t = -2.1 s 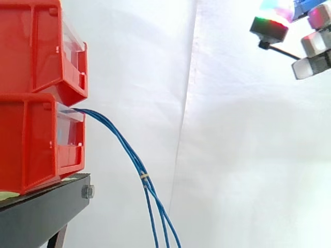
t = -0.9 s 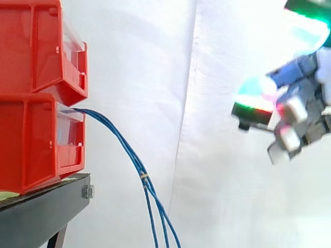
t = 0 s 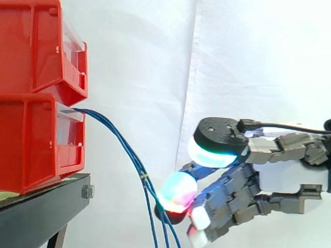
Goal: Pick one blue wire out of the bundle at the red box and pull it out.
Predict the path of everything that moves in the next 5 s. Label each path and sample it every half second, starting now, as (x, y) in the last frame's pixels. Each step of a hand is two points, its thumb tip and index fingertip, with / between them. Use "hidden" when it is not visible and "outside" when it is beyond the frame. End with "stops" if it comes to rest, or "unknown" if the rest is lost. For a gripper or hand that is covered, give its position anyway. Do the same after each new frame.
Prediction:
blue wire bundle: (140, 167) (140, 167) (137, 167) (131, 167) (136, 165) (152, 158) (168, 151) (182, 144) (208, 130) (217, 128) (218, 125)
five-fingered robot hand: (205, 157)/(179, 184) (180, 164)/(154, 186) (167, 166)/(144, 184) (154, 173)/(130, 189) (154, 166)/(130, 179) (164, 152)/(139, 165) (175, 138)/(149, 151) (184, 128)/(159, 140) (211, 115)/(181, 125) (219, 98)/(195, 129) (221, 100)/(197, 125)

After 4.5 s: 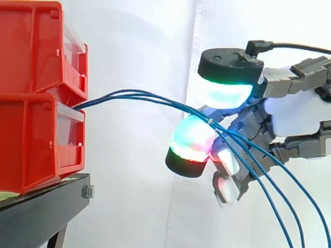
blue wire bundle: (217, 128) (218, 125) (219, 121) (220, 117) (226, 118) (223, 113) (225, 111) (227, 109) (228, 107) (228, 107) (230, 105)
five-fingered robot hand: (219, 98)/(195, 129) (221, 100)/(197, 125) (222, 102)/(198, 120) (223, 103)/(200, 116) (222, 82)/(203, 121) (224, 98)/(205, 117) (223, 94)/(206, 114) (222, 91)/(207, 111) (228, 85)/(206, 110) (218, 89)/(207, 111) (221, 85)/(207, 106)

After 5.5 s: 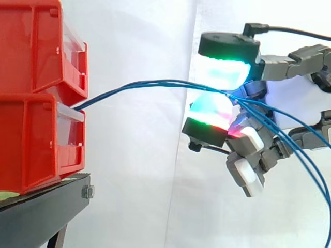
blue wire bundle: (232, 98) (231, 102) (232, 101) (230, 110) (229, 113) (230, 109) (231, 103) (231, 102) (232, 101) stops
five-fingered robot hand: (218, 79)/(214, 102) (229, 88)/(211, 104) (216, 81)/(210, 104) (224, 84)/(215, 116) (238, 102)/(226, 126) (240, 97)/(224, 120) (237, 88)/(222, 113) (234, 89)/(224, 112) (235, 86)/(225, 111) (238, 89)/(226, 109) (241, 88)/(223, 107)

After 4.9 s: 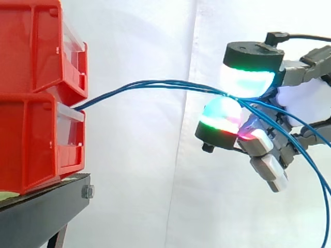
blue wire bundle: (233, 98) (233, 98) (234, 99) (233, 100) (236, 94) (235, 92) (233, 90) (232, 87) (232, 84) (233, 83) (233, 80)
five-fingered robot hand: (241, 87)/(223, 107) (243, 89)/(222, 106) (246, 91)/(220, 104) (235, 79)/(219, 107) (241, 82)/(223, 100) (235, 65)/(219, 98) (237, 68)/(217, 94) (242, 76)/(216, 90) (230, 59)/(216, 90) (237, 73)/(221, 90) (241, 71)/(219, 85)

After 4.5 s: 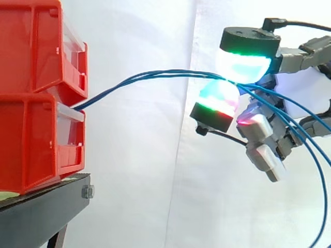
blue wire bundle: (233, 83) (233, 80) (233, 77) (233, 75) (233, 76) (232, 75) (232, 74) (231, 79) (229, 97) (228, 97) (228, 89)
five-fingered robot hand: (237, 73)/(221, 90) (241, 71)/(219, 85) (246, 69)/(217, 81) (248, 67)/(214, 78) (242, 66)/(213, 79) (235, 60)/(212, 79) (228, 54)/(211, 79) (230, 59)/(213, 84) (221, 52)/(211, 100) (239, 63)/(212, 101) (240, 79)/(215, 94)

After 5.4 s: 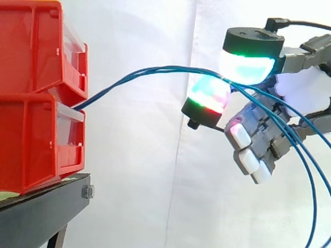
blue wire bundle: (230, 83) (229, 85) (228, 87) (228, 89) (217, 79) (224, 68) (227, 70) (216, 67) (212, 66) (224, 65) (218, 57)
five-fingered robot hand: (241, 73)/(213, 86) (229, 64)/(209, 89) (230, 61)/(211, 92) (231, 57)/(213, 94) (238, 44)/(217, 91) (248, 58)/(221, 79) (246, 64)/(219, 78) (234, 57)/(220, 81) (248, 47)/(221, 80) (252, 60)/(219, 75) (263, 55)/(233, 70)

